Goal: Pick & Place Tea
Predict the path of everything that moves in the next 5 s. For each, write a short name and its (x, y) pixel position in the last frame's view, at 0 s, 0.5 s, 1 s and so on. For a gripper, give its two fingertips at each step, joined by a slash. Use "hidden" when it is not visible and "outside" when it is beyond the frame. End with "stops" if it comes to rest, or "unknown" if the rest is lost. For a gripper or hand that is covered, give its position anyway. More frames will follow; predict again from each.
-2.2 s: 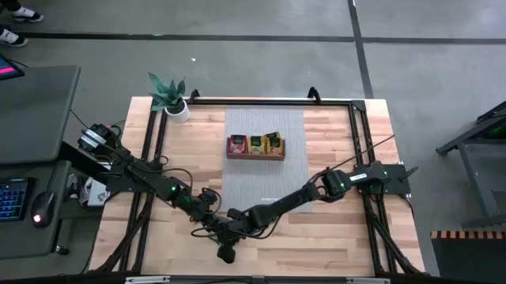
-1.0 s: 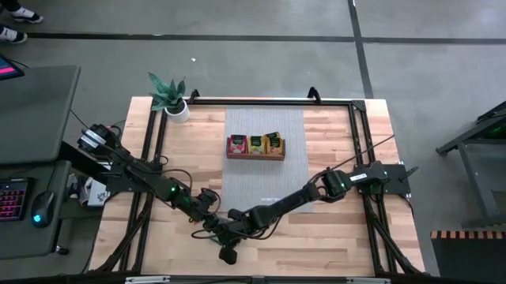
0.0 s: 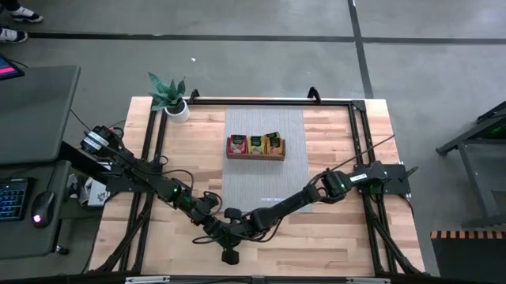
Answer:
yellow-green tea packet: hidden hidden hidden hidden hidden (229, 211) (232, 204) (240, 192) (244, 181) (245, 177) (245, 174)
robot's left gripper: (215, 226)/(219, 231) (218, 229)/(218, 229) (217, 228)/(217, 228) (220, 224)/(220, 224) (219, 223)/(219, 223) (230, 216)/(230, 216) (230, 203)/(230, 203) (233, 192)/(233, 192) (240, 178)/(240, 178) stops
robot's right gripper: (215, 233)/(215, 233) (214, 233)/(214, 233) (216, 240)/(216, 240) (226, 239)/(226, 239) (238, 242)/(238, 242) (246, 226)/(246, 225) (245, 201)/(246, 196) (247, 191)/(247, 178) (250, 179)/(249, 167) (250, 172)/(251, 160) (250, 169)/(250, 167)

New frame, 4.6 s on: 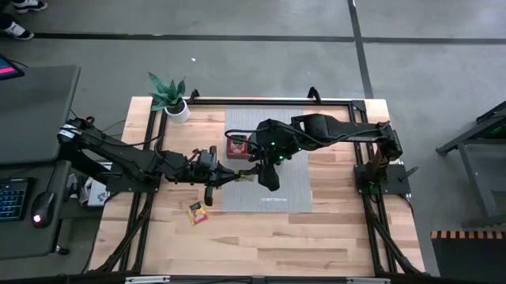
yellow-green tea packet: (245, 177) (245, 174) (245, 172) (248, 170) (251, 164) (254, 155) (256, 146) stops
robot's left gripper: (240, 176)/(240, 176) (240, 174)/(240, 174) (240, 171)/(240, 171) (239, 164)/(240, 177) (218, 152)/(220, 164) (207, 150)/(209, 161) (207, 159)/(209, 169) (199, 175)/(201, 183) (198, 186)/(200, 195) (199, 191)/(202, 199) (198, 194)/(201, 201)
robot's right gripper: (250, 171)/(251, 160) (250, 167)/(250, 167) (250, 166)/(250, 166) (250, 165)/(250, 165) (259, 161)/(259, 161) (260, 141)/(260, 141) (259, 140)/(259, 140) (259, 140)/(259, 140) (259, 142)/(259, 142) stops

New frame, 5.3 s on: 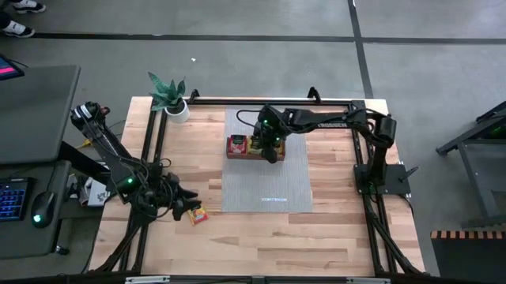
robot's left gripper: (198, 195)/(201, 203) (197, 197)/(201, 204) (197, 197)/(200, 204) (191, 197)/(195, 204) (175, 200)/(183, 206) (179, 194)/(186, 202) (183, 191)/(189, 200) (182, 191)/(187, 200) (182, 191)/(187, 200) (182, 192)/(188, 201) (182, 198)/(188, 206)
robot's right gripper: (257, 146)/(257, 146) (258, 150)/(258, 145) (255, 140)/(256, 132) (239, 152)/(239, 152) (222, 197)/(222, 196) (207, 215)/(207, 215) (203, 214)/(203, 214) (200, 214)/(200, 214) (202, 216)/(202, 216) (204, 220)/(204, 220) (205, 220)/(205, 220)

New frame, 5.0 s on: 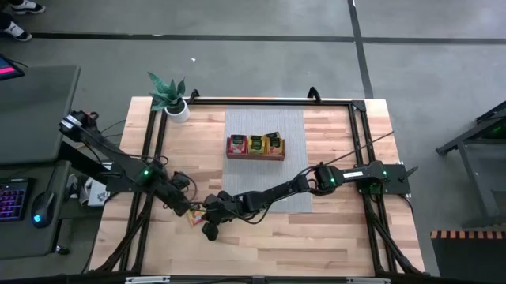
orange and red tea packet: (198, 213) (198, 213) (198, 213) (198, 213) (199, 211) (200, 211) (200, 211) (201, 209) (210, 201) (213, 196) (216, 190)
robot's left gripper: (182, 198)/(188, 206) (181, 205)/(187, 211) (185, 212)/(191, 217) (188, 209)/(194, 214) (192, 204)/(198, 207) (195, 204)/(195, 204) (195, 204)/(195, 205) (197, 202)/(197, 202) (204, 196)/(204, 196) (208, 186)/(208, 186) (209, 184)/(209, 184)
robot's right gripper: (205, 220)/(205, 220) (204, 220)/(204, 220) (204, 220)/(204, 220) (203, 220)/(203, 220) (203, 220)/(203, 220) (203, 220)/(203, 220) (203, 221)/(203, 221) (213, 215)/(213, 215) (229, 200)/(229, 200) (238, 200)/(238, 199) (232, 193)/(232, 192)

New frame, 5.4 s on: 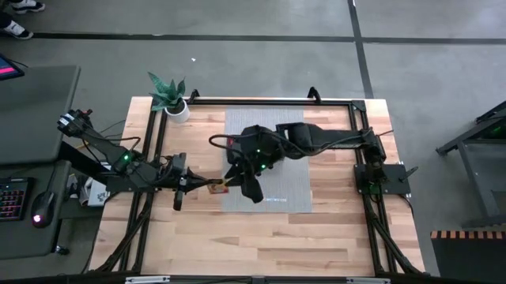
orange and red tea packet: (218, 186) (220, 185) (221, 183) (223, 180) (228, 173) (232, 166) (257, 153) (281, 146) (280, 142) (277, 145) (275, 145)
robot's left gripper: (210, 182)/(210, 182) (210, 181)/(210, 181) (210, 180)/(210, 180) (211, 179)/(211, 179) (211, 177)/(211, 178) (208, 169)/(210, 179) (200, 163)/(202, 173) (198, 159)/(201, 169) stops
robot's right gripper: (228, 185)/(228, 179) (226, 181)/(226, 170) (221, 184)/(221, 173) (221, 182)/(221, 180) (222, 177)/(222, 177) (234, 165)/(234, 165) (261, 142)/(261, 142) (277, 145)/(277, 145) (282, 140)/(282, 140) (276, 144)/(276, 144) (276, 142)/(276, 142)

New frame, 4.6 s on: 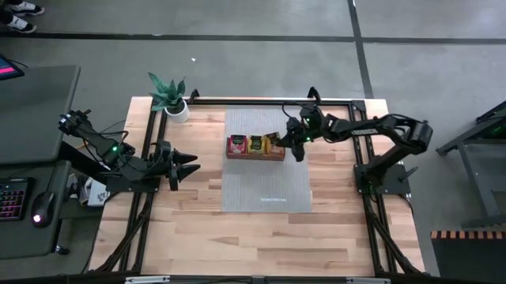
robot's right gripper: (276, 144)/(276, 144) (276, 142)/(276, 142) (275, 145)/(275, 145) (275, 146)/(275, 144) (270, 141)/(270, 135) (265, 129)/(267, 124) (260, 132)/(264, 128) (265, 133)/(270, 130) (263, 128)/(267, 124) (256, 144)/(257, 137) (255, 160)/(254, 157)

